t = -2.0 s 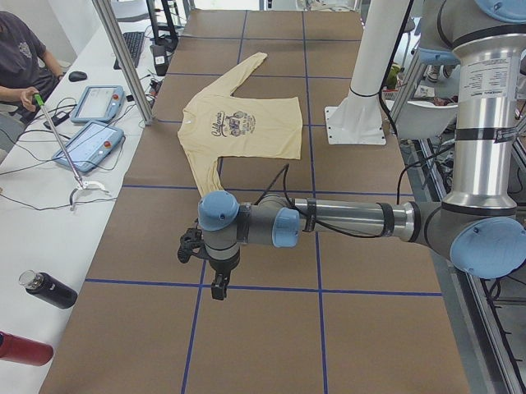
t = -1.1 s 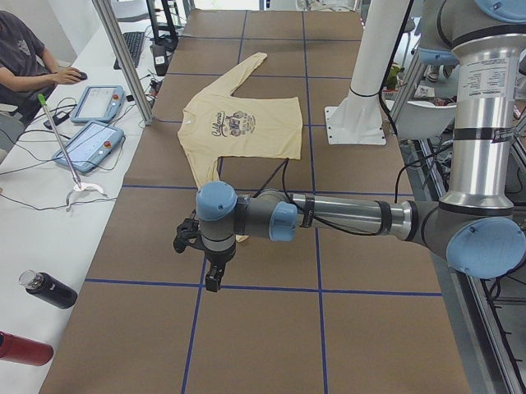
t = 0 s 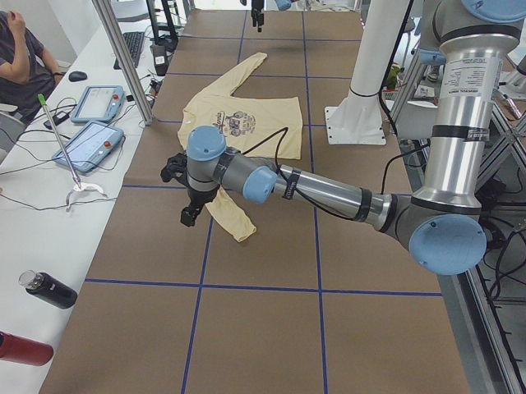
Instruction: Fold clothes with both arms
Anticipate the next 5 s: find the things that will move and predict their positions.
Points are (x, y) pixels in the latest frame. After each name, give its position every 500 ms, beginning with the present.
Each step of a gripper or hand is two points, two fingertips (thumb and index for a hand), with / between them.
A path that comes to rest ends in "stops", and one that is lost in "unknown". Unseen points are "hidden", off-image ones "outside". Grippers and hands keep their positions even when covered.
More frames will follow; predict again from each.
human hand on the left: (12, 14)/(16, 11) (10, 14)/(14, 10) (8, 15)/(12, 10) (14, 20)/(18, 17) (52, 52)/(58, 55) (56, 64)/(61, 67) (60, 76)/(64, 80) stops
robot's right gripper: (260, 34)/(255, 28) (260, 50)/(256, 44) (263, 55)/(259, 48) (263, 57)/(259, 51) (262, 58)/(260, 54) (261, 57)/(260, 55) (261, 57)/(260, 54) stops

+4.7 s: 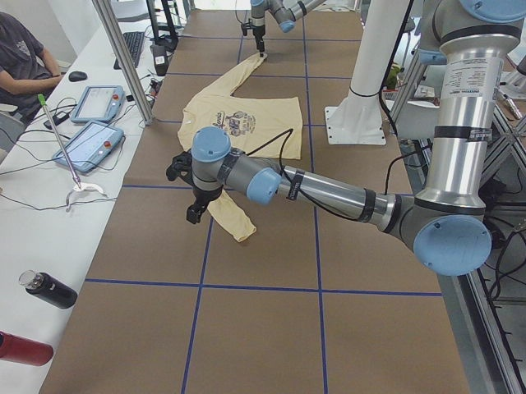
robot's right gripper: (262, 58)/(259, 50) (262, 58)/(260, 51) (263, 58)/(260, 52) (262, 58)/(261, 54) (260, 56)/(260, 55) (255, 52)/(255, 52) (242, 46)/(241, 46) (227, 49)/(227, 49) (218, 85)/(218, 85) (216, 107)/(216, 107) (216, 115)/(215, 115)

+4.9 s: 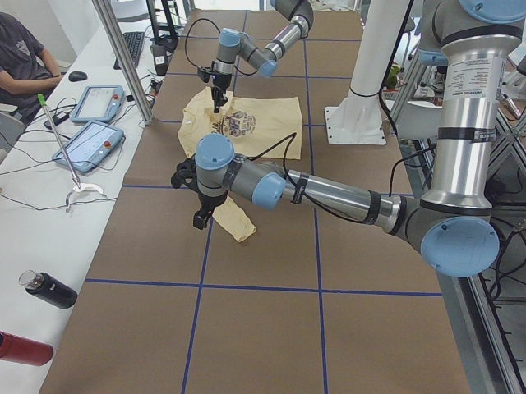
robot's left gripper: (204, 225)/(219, 202) (204, 227)/(219, 204) (203, 225)/(217, 201) (206, 218)/(215, 195) (230, 226)/(233, 204) (237, 244)/(239, 223) (241, 245)/(243, 225) (242, 242)/(244, 225) (241, 240)/(243, 226) (240, 229)/(240, 228) (239, 212)/(239, 212)
robot's right gripper: (216, 113)/(215, 113) (217, 121)/(213, 116) (219, 119)/(213, 110) (221, 100)/(219, 89) (231, 75)/(230, 65) (238, 66)/(236, 56) stops

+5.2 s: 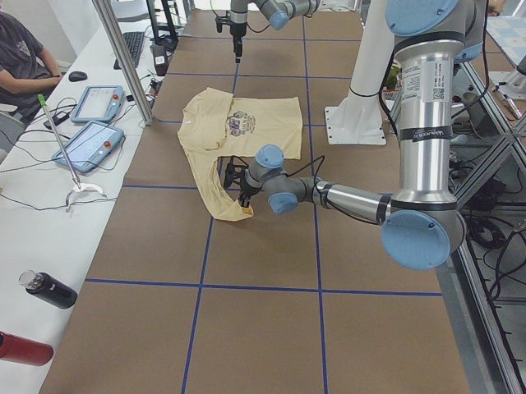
yellow long-sleeve shirt: (233, 135) (234, 131) (234, 127) stops
robot's left gripper: (239, 202)/(239, 201) (223, 153)/(223, 153) (215, 99)/(215, 99) (228, 80)/(228, 80) (234, 91)/(234, 91) (237, 83)/(237, 79) (240, 80)/(242, 64) (248, 93)/(249, 76) (259, 106)/(260, 89) (263, 114)/(263, 96) (263, 114)/(264, 97)
robot's right gripper: (238, 63)/(236, 54) (243, 55)/(242, 47) (249, 47)/(248, 38) (250, 43)/(248, 34) (249, 43)/(248, 34) (249, 43)/(248, 35) (249, 43)/(248, 34) (253, 41)/(253, 33) (268, 63)/(268, 57) (287, 88)/(288, 80) (291, 98)/(291, 90)

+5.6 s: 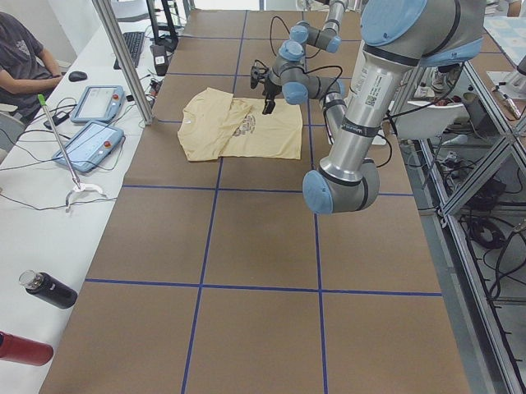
robot's left gripper: (263, 114)/(264, 96) (264, 113)/(264, 96) (264, 113)/(264, 95) (264, 112)/(264, 95) (264, 112)/(264, 95) (264, 112)/(264, 95) (264, 113)/(264, 95) (266, 120)/(266, 103) (279, 139)/(277, 124) (289, 155)/(287, 142) (294, 160)/(292, 148)

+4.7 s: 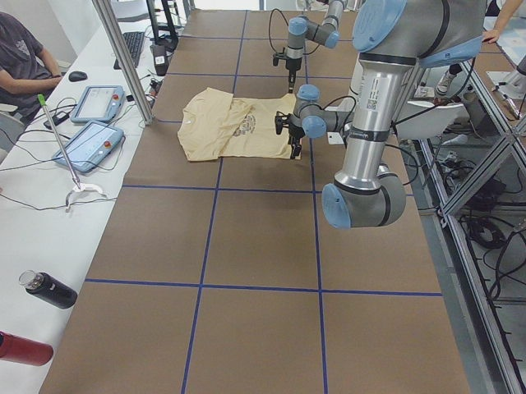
yellow long-sleeve shirt: (237, 126) (237, 126) (237, 126) (237, 126) (237, 126) (237, 126) (237, 125) (244, 123) (258, 121) (259, 122) (254, 123)
robot's left gripper: (292, 158)/(290, 145) (294, 161)/(292, 149) (295, 161)/(294, 150) (296, 160)/(295, 152) (296, 160)/(295, 153) (296, 157)/(295, 154) (296, 153)/(296, 153) (298, 145)/(298, 145) (318, 139)/(318, 138) (328, 134)/(328, 134) (299, 129)/(299, 129)
robot's right gripper: (290, 94)/(290, 94) (289, 93)/(289, 93) (289, 93)/(289, 93) (288, 92)/(288, 92) (288, 92)/(288, 92) (287, 91)/(287, 91) (287, 91)/(287, 91) (291, 86)/(291, 86) (304, 75)/(304, 75) (310, 71)/(310, 71) (289, 64)/(289, 64)

